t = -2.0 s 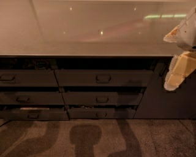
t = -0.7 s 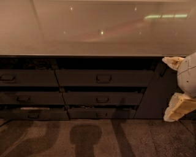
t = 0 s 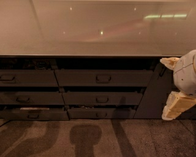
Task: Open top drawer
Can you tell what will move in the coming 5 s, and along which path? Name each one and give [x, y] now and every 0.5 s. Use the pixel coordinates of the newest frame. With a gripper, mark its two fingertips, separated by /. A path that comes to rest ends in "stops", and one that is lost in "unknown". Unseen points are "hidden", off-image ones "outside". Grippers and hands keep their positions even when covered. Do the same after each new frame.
robot gripper: [161, 60]/[165, 118] [157, 68]/[159, 113] [157, 71]/[158, 109] [157, 72]/[158, 107] [156, 72]/[159, 107] [148, 72]/[151, 109] [141, 72]/[142, 111] [139, 73]/[144, 111] [132, 75]/[149, 113] [130, 77]/[150, 113] [129, 78]/[150, 116]

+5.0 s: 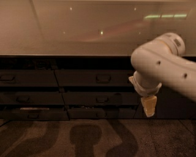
robot gripper: [129, 78]/[150, 116] [138, 87]/[155, 130] [141, 90]/[156, 134] [151, 86]/[161, 130] [156, 83]/[163, 128] [156, 83]/[162, 128] [156, 81]/[161, 124] [157, 78]/[162, 114] [158, 74]/[161, 108] [152, 73]/[156, 107] [136, 79]/[143, 114]

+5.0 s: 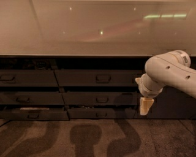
robot gripper: [136, 79]/[143, 114] [136, 79]/[143, 115] [138, 79]/[146, 114] [140, 75]/[146, 111] [140, 75]/[146, 112] [141, 73]/[146, 110] [144, 67]/[146, 102] [146, 62]/[146, 94] [145, 63]/[145, 94] [143, 66]/[145, 95] [140, 67]/[144, 96]

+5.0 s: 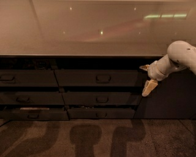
robot gripper: [140, 67]/[144, 96] [139, 67]/[144, 95] [140, 67]/[144, 94] [141, 67]/[144, 93] [140, 67]/[143, 94] [140, 68]/[142, 92] [139, 68]/[140, 88] [139, 68]/[140, 85] [139, 69]/[139, 82] [139, 70]/[139, 80] [139, 72]/[140, 81]

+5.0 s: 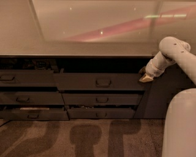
dark gray drawer: [104, 75] [104, 76] [104, 76] [104, 77] [104, 77] [104, 78] [104, 78] stops
robot gripper: [139, 72]/[140, 81] [139, 73]/[140, 81] [140, 75]/[141, 83] [140, 76]/[142, 84] [141, 76]/[142, 84] [141, 76]/[142, 85] [141, 78]/[143, 86] [142, 78]/[143, 86] stops

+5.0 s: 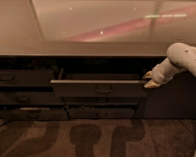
dark gray drawer: [104, 79] [104, 79] [104, 80] [104, 81] [104, 82] [104, 83] [104, 84] stops
robot gripper: [142, 78]/[145, 86] [143, 79]/[145, 87] [143, 80]/[146, 89] [144, 82]/[147, 91] [144, 84]/[147, 93] [144, 84]/[148, 94] [144, 87]/[148, 97] [145, 88]/[149, 97] [147, 88]/[150, 95] [150, 89]/[152, 93] [152, 90]/[154, 93]

